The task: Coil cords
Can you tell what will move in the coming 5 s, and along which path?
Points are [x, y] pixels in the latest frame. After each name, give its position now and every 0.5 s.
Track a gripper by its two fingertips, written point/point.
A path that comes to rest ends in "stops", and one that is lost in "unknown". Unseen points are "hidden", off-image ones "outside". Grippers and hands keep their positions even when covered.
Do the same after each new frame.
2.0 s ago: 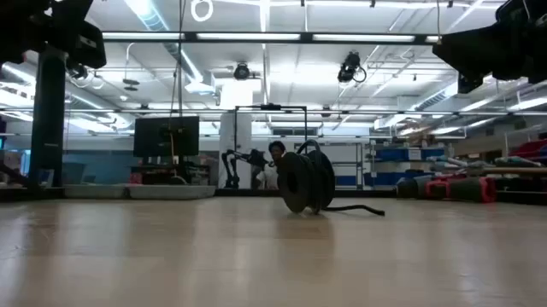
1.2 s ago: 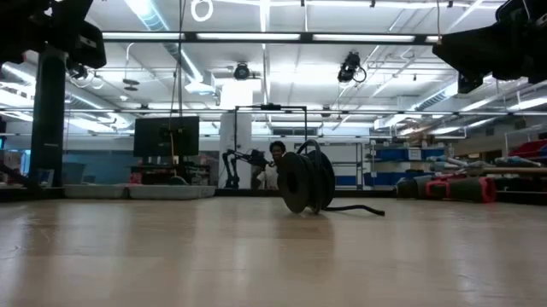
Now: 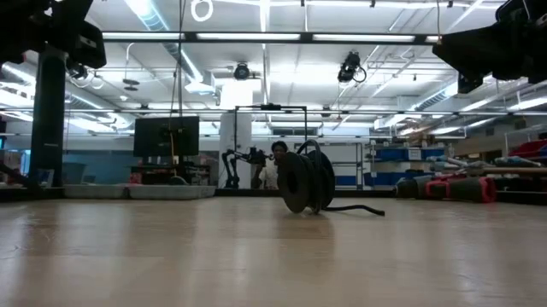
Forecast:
robot's left gripper: outside outside outside outside outside outside [130, 22]/[122, 10] [139, 27]/[134, 16] [166, 18]/[163, 8] [186, 39]/[184, 28] [203, 46]/[201, 34]
robot's right gripper: [442, 44]/[433, 52] [442, 44]/[433, 52] [442, 44]/[433, 52] [442, 44]/[433, 52] [442, 41]/[434, 49] [444, 25]/[435, 37] [427, 52]/[423, 61] [402, 65]/[400, 73] [373, 68]/[371, 78] [363, 84]/[361, 95] [355, 87]/[355, 95]

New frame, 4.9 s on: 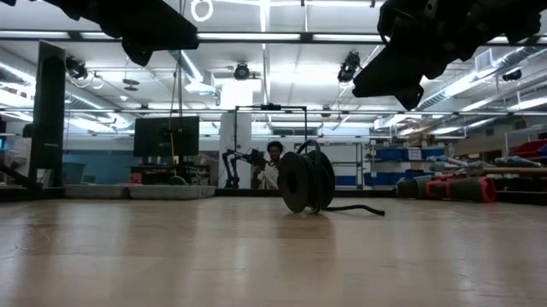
black spool: [306, 182] [306, 182] [306, 182] [306, 182] [306, 182] [306, 182] [303, 182] [307, 180] [312, 178] [329, 117] [331, 100]
black cord: [322, 182] [322, 182] [322, 182] [322, 182] [322, 182] [322, 182] [320, 182] [322, 182] [324, 182] [329, 131] [326, 115]
robot's left gripper: [199, 44]/[197, 33] [215, 64]/[214, 55] [235, 87]/[236, 80] [237, 92]/[239, 85] [233, 97]/[234, 89] [233, 97]/[234, 89] [233, 97]/[234, 89] [232, 98]/[234, 90] [233, 95]/[231, 86] [255, 49]/[254, 35] [260, 58]/[260, 45]
robot's right gripper: [356, 84]/[356, 94] [354, 100]/[354, 109] [335, 137]/[338, 142] [324, 140]/[328, 144] [325, 158]/[330, 160] [317, 156]/[322, 158] [313, 172]/[318, 175] [320, 184]/[321, 184] [331, 179]/[332, 178] [347, 121]/[347, 121] [355, 93]/[355, 93]

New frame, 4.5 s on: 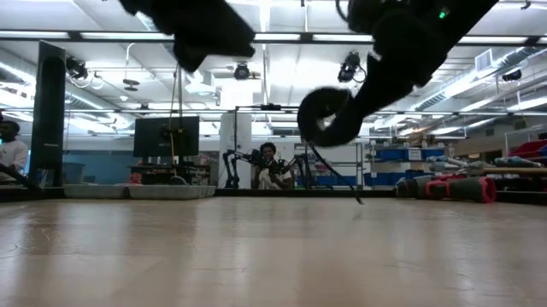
black spool: [329, 117] [331, 100] [333, 83] [333, 69] [323, 62] [325, 66] [334, 100] [339, 93] [346, 62] [340, 57] [329, 59]
black cord: [329, 131] [326, 115] [322, 99] [319, 85] [310, 79] [308, 79] [318, 60] [326, 45] [347, 54] [343, 94] [332, 142]
robot's left gripper: [255, 49]/[254, 35] [260, 58]/[260, 45] [273, 88]/[274, 86] [282, 78]/[281, 75] [283, 75]/[281, 73] [280, 67]/[280, 67] [295, 7]/[295, 7] outside [268, 21]/[265, 15] [274, 37]/[272, 25] [267, 65]/[268, 58]
robot's right gripper: [347, 121]/[347, 121] [355, 93]/[355, 93] [359, 85]/[358, 85] [349, 82]/[349, 82] [341, 75]/[341, 75] [343, 79]/[342, 80] [353, 107]/[353, 107] [356, 105]/[356, 104] [361, 58]/[361, 58] [357, 59]/[357, 59] [344, 66]/[344, 66]

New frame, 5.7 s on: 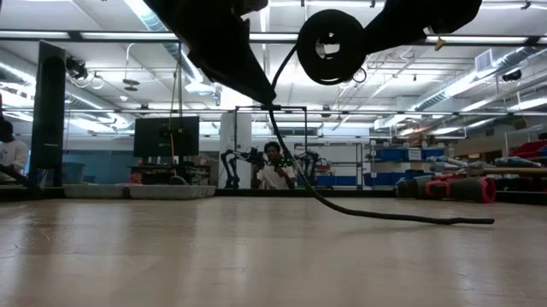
black spool: [332, 45] [334, 48] [343, 56] [355, 66] [362, 43] [367, 35] [370, 36] [371, 38] [372, 42] [373, 45] [387, 80]
black cord: [334, 138] [334, 139] [327, 138] [316, 133] [330, 123] [340, 120] [344, 117] [339, 119] [318, 125] [297, 132] [303, 96]
robot's left gripper: [270, 103]/[273, 100] [280, 113]/[280, 112] [289, 62]/[289, 62] [257, 86]/[257, 86] [266, 96]/[264, 90] [268, 102]/[267, 98] [245, 121]/[241, 120] [284, 93]/[281, 77] [291, 126]/[291, 122] [237, 139]/[237, 139] [248, 54]/[248, 54]
robot's right gripper: [347, 53]/[347, 53] [350, 55]/[350, 55] [359, 76]/[359, 76] [370, 69]/[371, 69] [378, 53]/[378, 53] [385, 33]/[385, 32] [391, 30]/[391, 30] [381, 46]/[381, 46] [382, 53]/[382, 53] [385, 54]/[385, 54] [412, 91]/[412, 91]

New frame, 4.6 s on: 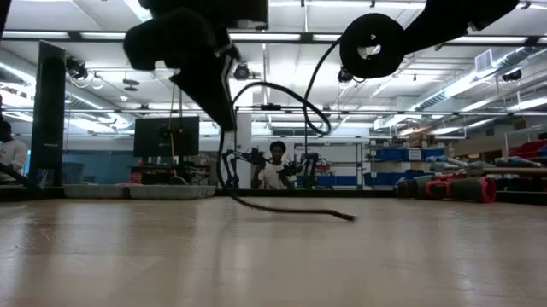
black spool: [373, 46] [391, 89] [400, 111] [395, 102] [390, 94] [378, 92] [361, 99] [355, 103] [348, 96] [337, 95] [330, 98]
black cord: [292, 133] [306, 87] [315, 75] [317, 113] [320, 151] [314, 167] [319, 177] [325, 182] [321, 178] [316, 177] [313, 176]
robot's left gripper: [230, 127]/[230, 127] [253, 40]/[253, 40] outside [262, 105]/[262, 105] [273, 163]/[273, 163] [257, 183]/[257, 183] [254, 163]/[250, 165] [269, 150]/[267, 149] [290, 132]/[290, 127] [299, 124]/[298, 116] [296, 129]/[296, 121]
robot's right gripper: [387, 55]/[387, 55] [416, 100]/[417, 100] [409, 112]/[409, 112] [405, 99]/[405, 98] [404, 95]/[405, 95] [391, 88]/[392, 88] [370, 101]/[370, 101] [368, 104]/[368, 103] [358, 95]/[359, 95] [350, 94]/[350, 94] [343, 106]/[343, 105]

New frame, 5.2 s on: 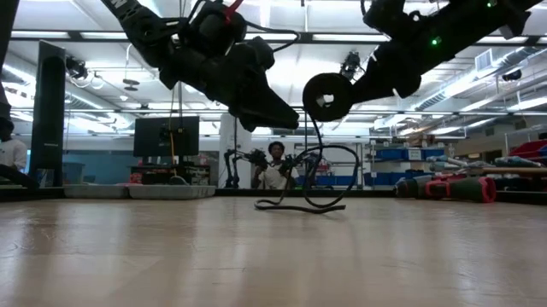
black spool: [328, 97] [315, 65] [316, 66] [315, 65] [320, 75] [327, 94] [321, 74] [322, 67] [329, 77] [329, 86] [323, 91]
black cord: [312, 175] [290, 160] [295, 163] [291, 161] [284, 160] [275, 146] [275, 159] [278, 166] stops
robot's left gripper: [297, 127]/[297, 120] [304, 116]/[304, 110] [297, 127]/[297, 123] [303, 117]/[303, 114] [290, 117]/[290, 117] [284, 80]/[284, 80] [293, 82]/[293, 82] [291, 115]/[291, 115] [284, 119]/[283, 115] [295, 98]/[294, 98] [297, 95]/[296, 96]
robot's right gripper: [340, 101]/[340, 100] [326, 73]/[326, 73] [329, 75]/[329, 75] [327, 74]/[328, 74] [332, 83]/[332, 83] [338, 97]/[339, 97] [329, 71]/[329, 70] [329, 63]/[330, 63] [346, 84]/[346, 84] [341, 95]/[341, 95] [336, 100]/[337, 100]

